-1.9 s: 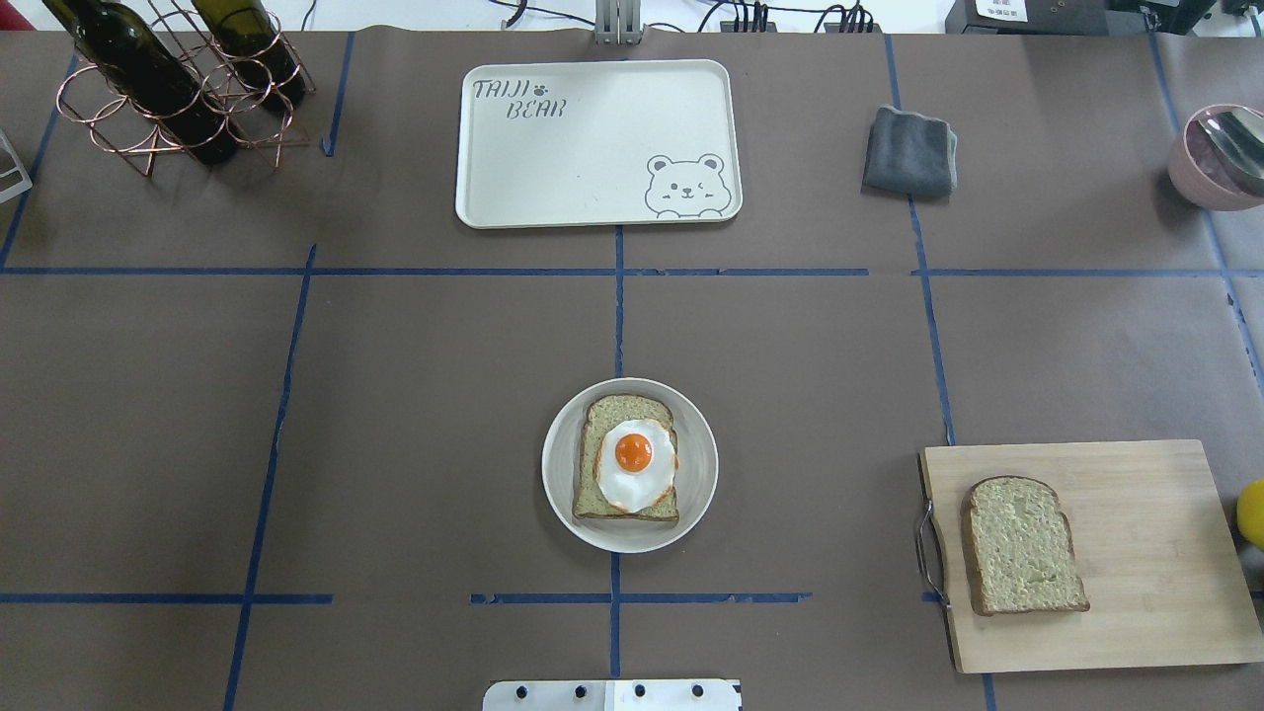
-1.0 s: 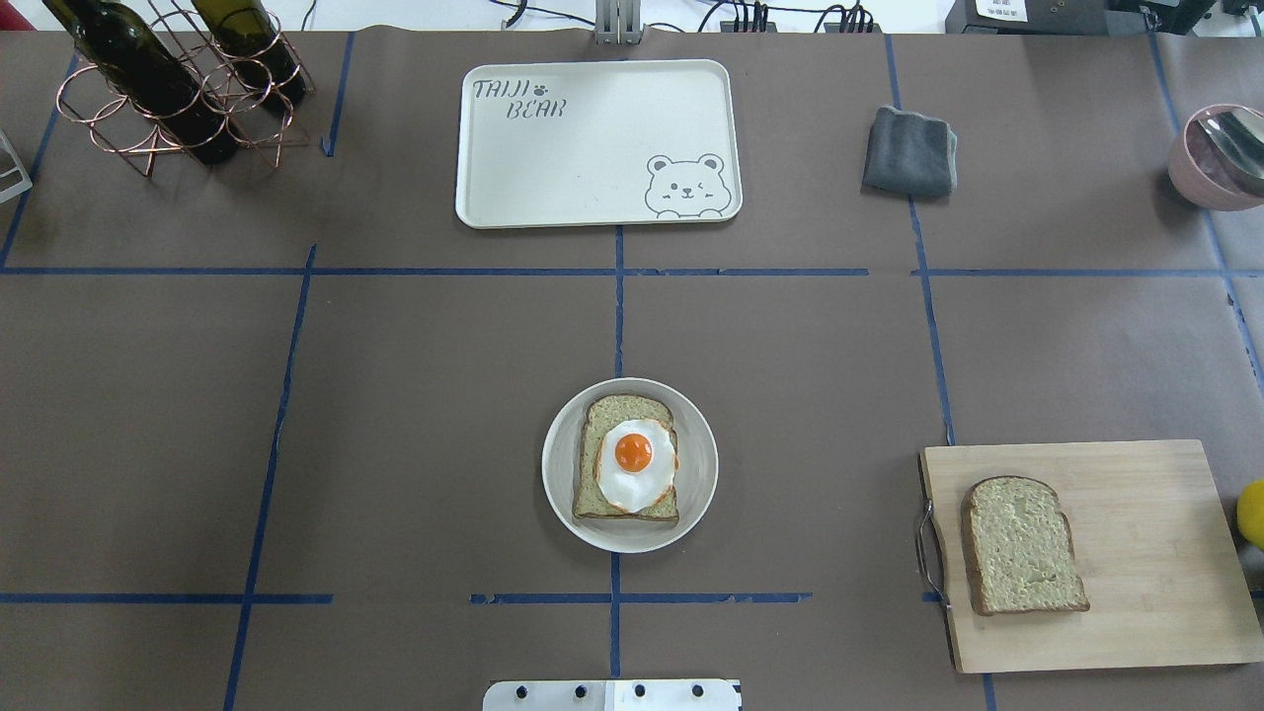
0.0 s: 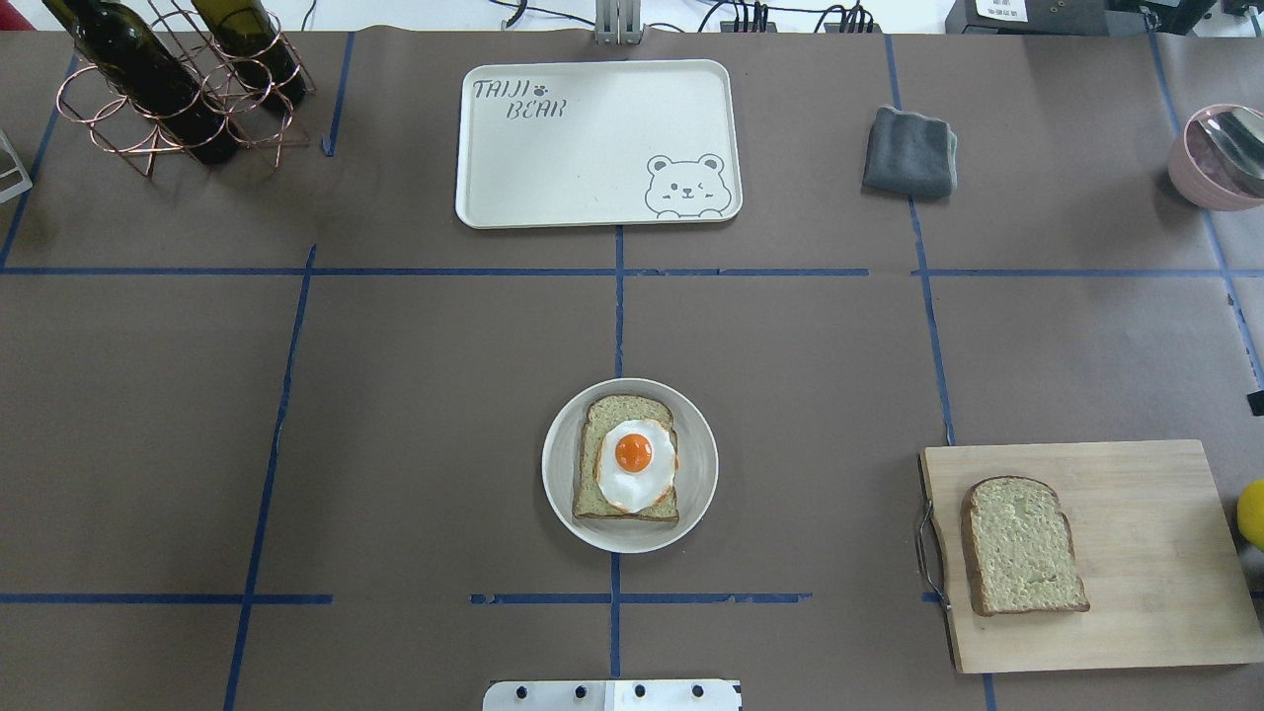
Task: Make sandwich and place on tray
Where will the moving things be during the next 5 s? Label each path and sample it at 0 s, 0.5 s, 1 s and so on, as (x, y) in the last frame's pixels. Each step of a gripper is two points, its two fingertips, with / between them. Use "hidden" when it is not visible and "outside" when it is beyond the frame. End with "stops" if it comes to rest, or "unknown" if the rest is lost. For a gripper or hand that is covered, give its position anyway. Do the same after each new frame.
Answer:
plain bread slice: (1023, 547) (1023, 547) (1023, 547) (1023, 547) (1018, 548) (1011, 549) (944, 529) (802, 490) (641, 475) (625, 465) (616, 456)
robot's right gripper: (1260, 405)/outside (1094, 453)/(1159, 457) (1016, 510)/(1081, 517) (1032, 533)/(1086, 540) (1058, 543)/(1067, 544) (1059, 544)/(1064, 544) (1022, 534)/(1027, 534) (844, 485)/(847, 485) (673, 471)/(677, 472) (656, 460)/(659, 460) (661, 452)/(664, 453)

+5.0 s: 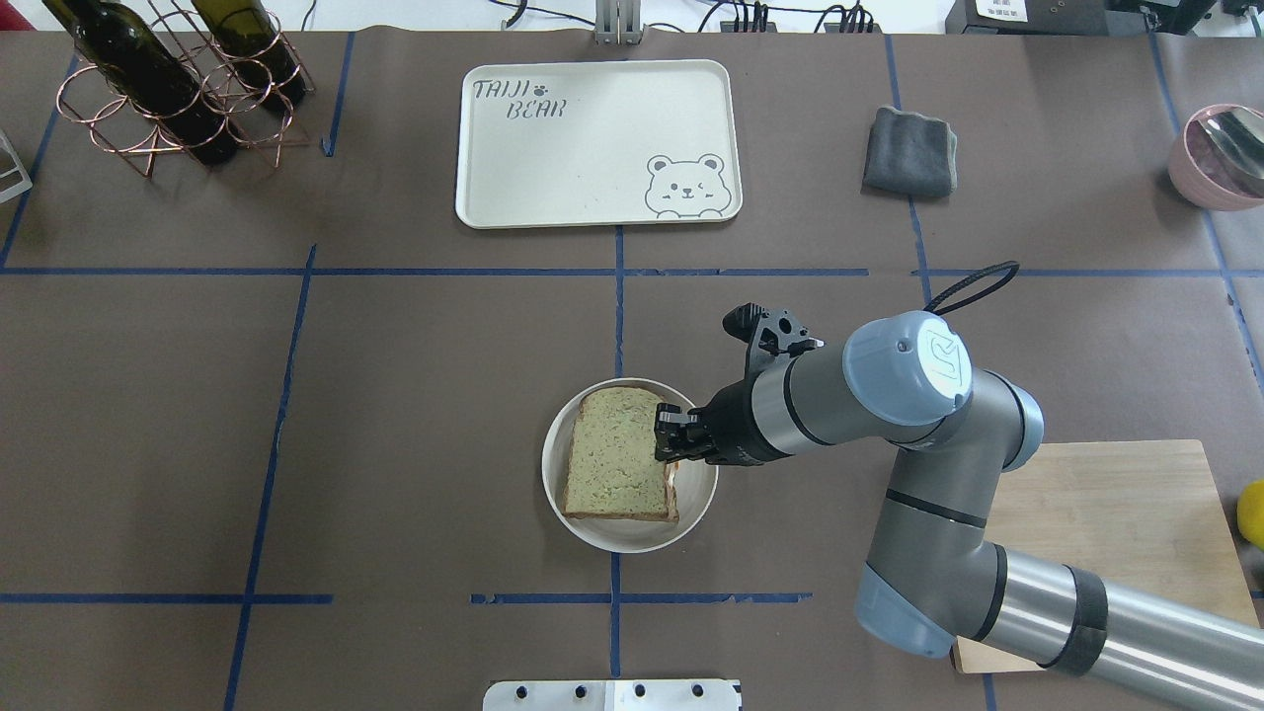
plain bread slice: (616, 456) (620, 458) (620, 458) (620, 458) (620, 458) (620, 458) (620, 458) (620, 458) (620, 458) (620, 451) (616, 403)
round white plate: (628, 464) (628, 464) (628, 464) (628, 464) (628, 464) (628, 464) (628, 464) (628, 464) (628, 464) (628, 457) (626, 412)
bread slice with egg topping: (626, 460) (626, 460) (626, 460) (626, 460) (626, 460) (626, 460) (626, 460) (626, 460) (626, 460) (626, 453) (624, 408)
robot's left gripper: outside outside outside (167, 314)/(220, 312) (370, 397)/(427, 391) (478, 451)/(534, 448) (511, 482)/(559, 480) (522, 481)/(563, 480) (532, 479)/(564, 478) (543, 475)/(567, 474) (554, 464)/(561, 464)
robot's right gripper: (661, 452)/(664, 454) (664, 453)/(670, 455) (656, 419)/(714, 439) (818, 330)/(882, 365) (1020, 338)/(1083, 358) (1065, 345)/(1129, 361) (1066, 345)/(1131, 360) (1068, 346)/(1132, 361) (1072, 349)/(1137, 365) stops

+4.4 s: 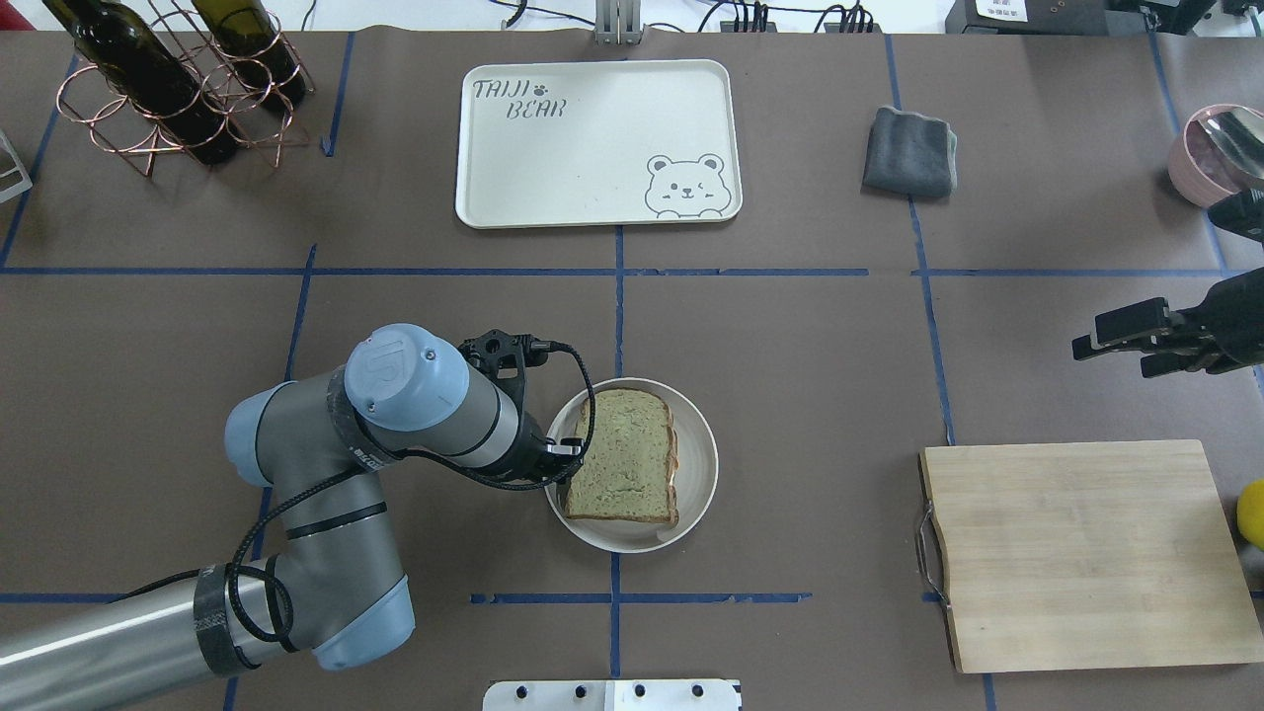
plain bread slice: (620, 458) (617, 410) (614, 362) (610, 314) (616, 226) (612, 159) (603, 137) (595, 115) (593, 107) (597, 112) (599, 115)
round white plate: (628, 464) (626, 419) (624, 374) (622, 330) (626, 244) (624, 175) (614, 150) (603, 126) stops
bread slice with egg topping: (626, 460) (624, 415) (622, 371) (620, 326) (624, 240) (620, 171) (610, 147) (601, 124) (598, 115) (602, 121) (604, 124)
robot's left gripper: (541, 475)/(567, 475) (553, 470)/(560, 470) (552, 413)/(557, 412) (544, 346)/(547, 345) (554, 257)/(557, 256) (554, 199)/(557, 197) (546, 167)/(549, 164) (542, 156)/(544, 153) (546, 160)/(548, 157) (551, 171)/(559, 163) (526, 164)/(551, 141)

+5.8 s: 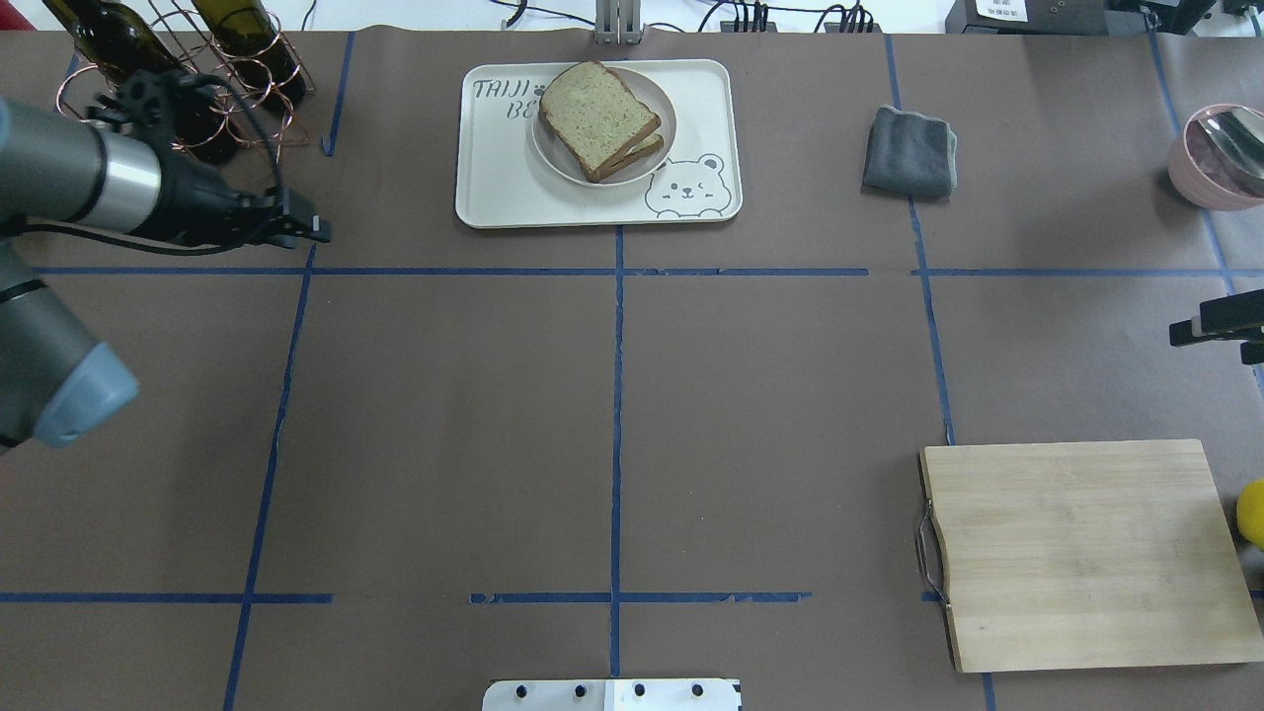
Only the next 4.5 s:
robot's left gripper: (295, 238)/(327, 232) outside/(21, 258) outside outside outside outside outside outside outside outside
robot's right gripper: (1176, 338)/(1243, 355) outside outside outside outside outside outside stops

